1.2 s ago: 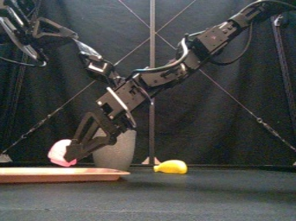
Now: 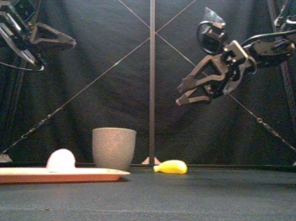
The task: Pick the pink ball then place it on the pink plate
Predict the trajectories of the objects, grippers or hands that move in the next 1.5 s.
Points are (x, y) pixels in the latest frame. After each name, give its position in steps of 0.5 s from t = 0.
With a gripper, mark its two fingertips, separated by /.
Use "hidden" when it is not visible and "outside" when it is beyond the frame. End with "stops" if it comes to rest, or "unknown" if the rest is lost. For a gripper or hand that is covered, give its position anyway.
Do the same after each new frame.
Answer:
right gripper: (178, 90)/(177, 102) (223, 74)/(217, 90) (232, 73)/(225, 89) (234, 77)/(227, 93)

